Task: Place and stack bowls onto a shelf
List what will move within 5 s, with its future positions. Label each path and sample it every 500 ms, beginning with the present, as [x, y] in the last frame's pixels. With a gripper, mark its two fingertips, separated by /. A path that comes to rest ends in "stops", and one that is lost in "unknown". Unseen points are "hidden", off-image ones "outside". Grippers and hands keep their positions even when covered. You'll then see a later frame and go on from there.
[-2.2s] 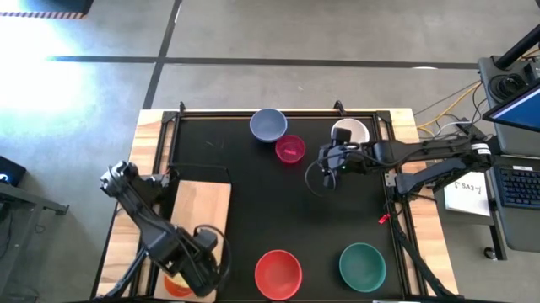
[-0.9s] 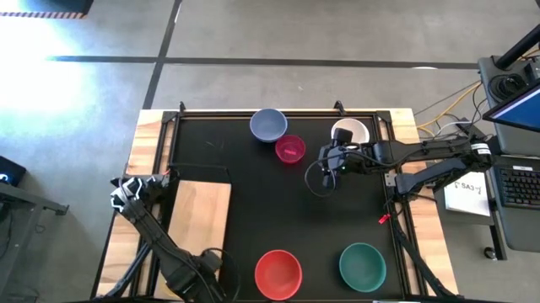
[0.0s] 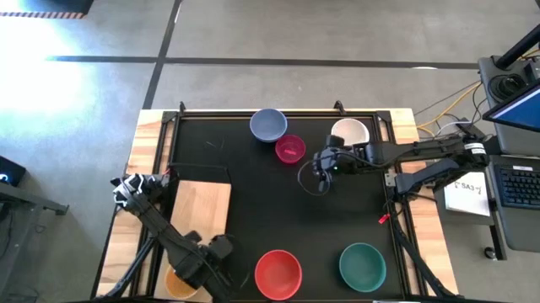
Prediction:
pink translucent bowl: [290, 149] [290, 149] [290, 149] [294, 149] [301, 160] [313, 192] [326, 222] [339, 247] [332, 249] [325, 250] [323, 249]
left gripper: [208, 285]/[224, 272] [223, 251]/[236, 234] [223, 224]/[232, 206] [225, 219]/[234, 201] [232, 220]/[241, 201] [250, 230]/[259, 211] [269, 240]/[278, 221] [289, 250]/[297, 233] [293, 250]/[304, 232] [301, 252]/[313, 234] [300, 249]/[310, 233]
right gripper: [318, 172]/[318, 155] [305, 162]/[305, 146] [297, 160]/[298, 145] [300, 157]/[300, 148] [309, 165]/[309, 160] [328, 192]/[326, 189] [346, 219]/[342, 217] [360, 247]/[356, 245] [354, 249]/[349, 247] [347, 250]/[343, 247] [345, 249]/[339, 246]

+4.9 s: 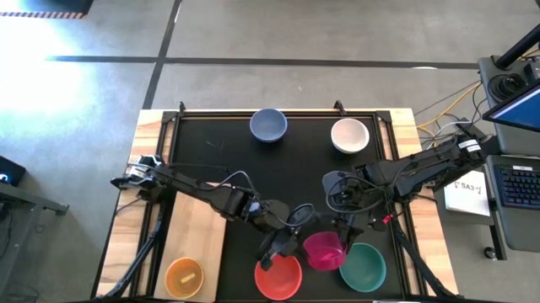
orange translucent bowl: [184, 279] [184, 279] [184, 279] [184, 279] [184, 279] [184, 279] [184, 279] [184, 279] [179, 289] [178, 291] hidden
pink translucent bowl: [324, 251] [320, 242] [318, 237] hidden hidden [192, 255] [176, 270] [179, 271] [177, 272] [177, 262] [179, 265]
left gripper: [300, 251]/[310, 233] [301, 243]/[308, 234] [290, 237]/[295, 233] [263, 234]/[268, 229] [235, 230]/[240, 226] [202, 263]/[206, 259] [187, 279]/[192, 274] [190, 280]/[195, 276] [189, 281]/[194, 277] [186, 273]/[191, 269] [183, 278]/[189, 274]
right gripper: [346, 250]/[342, 247] [340, 246]/[329, 239] [335, 236]/[322, 224] [331, 216]/[324, 203] [328, 196]/[325, 181] [321, 196]/[321, 181] [317, 199]/[318, 184] stops

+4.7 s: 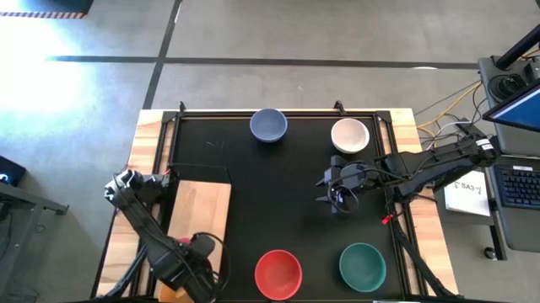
pink translucent bowl: [178, 256] [180, 270] [168, 284] [164, 288] [163, 281] hidden [192, 227] [194, 227] [198, 226] stops
left gripper: [185, 268]/[190, 265] [182, 284]/[188, 281] [176, 292]/[182, 289] [177, 291]/[182, 288] [177, 284]/[182, 281] [180, 272]/[185, 268] [194, 250]/[199, 247] [198, 245]/[206, 239] [194, 254]/[207, 244] [188, 267]/[204, 256] [185, 282]/[202, 272]

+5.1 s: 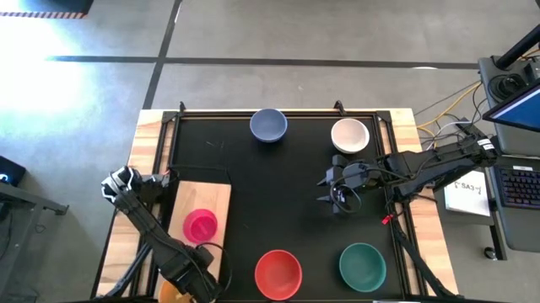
orange translucent bowl: [178, 291] [178, 291] [181, 285] [185, 281] [188, 278] stops
pink translucent bowl: [200, 226] [200, 226] [200, 226] [200, 226] [200, 226] [200, 226] [200, 225] [200, 224] hidden hidden [179, 275]
left gripper: [186, 284]/[202, 274] [191, 291]/[197, 288] [193, 286]/[199, 283] [195, 282]/[204, 276] [198, 268]/[209, 260] [202, 249]/[214, 239] [205, 239]/[215, 230] [208, 237]/[214, 231] [199, 250]/[204, 246] [183, 273]/[188, 269] [181, 290]/[187, 287]

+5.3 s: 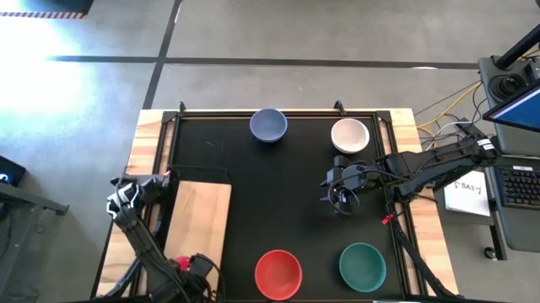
blue bowl: [268, 125] [268, 125] [268, 125] [268, 125] [268, 125] [268, 125] [268, 125] [270, 123] hidden [268, 172] [229, 213]
left gripper: [185, 290]/[191, 288] [184, 291]/[196, 285] [200, 272]/[214, 262] [242, 208]/[251, 193] [269, 152]/[273, 136] [267, 144]/[271, 131] [267, 141]/[270, 135] [271, 141]/[273, 136] [278, 146]/[280, 141] [267, 192]/[269, 186] [234, 233]/[237, 228]
right gripper: [319, 199]/[320, 184] [319, 199]/[320, 184] [322, 198]/[322, 183] [330, 191]/[329, 177] [335, 185]/[334, 169] stops

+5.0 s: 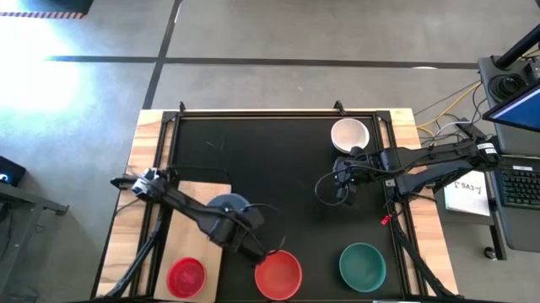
blue bowl: [229, 213] [203, 216] [197, 216] stops
white bowl: [349, 136] [349, 136] [349, 136] [349, 136] [349, 136] [349, 136] [348, 142] [342, 172] [337, 203] [339, 244] [335, 247]
left gripper: [234, 233]/[237, 228] [212, 234]/[215, 229] [206, 234]/[211, 228] [208, 235]/[215, 225] [224, 236]/[236, 219] [234, 235]/[245, 217] [236, 236]/[247, 218] [250, 245]/[262, 227] [264, 254]/[277, 236] [278, 256]/[289, 237] [297, 251]/[308, 231]
right gripper: [335, 183]/[334, 168] [335, 183]/[334, 168] [335, 183]/[334, 168] [336, 179]/[335, 164] [341, 160]/[341, 145] [343, 151]/[343, 138] [344, 154]/[345, 149] [349, 181]/[347, 179] [354, 208]/[350, 209] [365, 245]/[360, 243] [361, 247]/[356, 243]

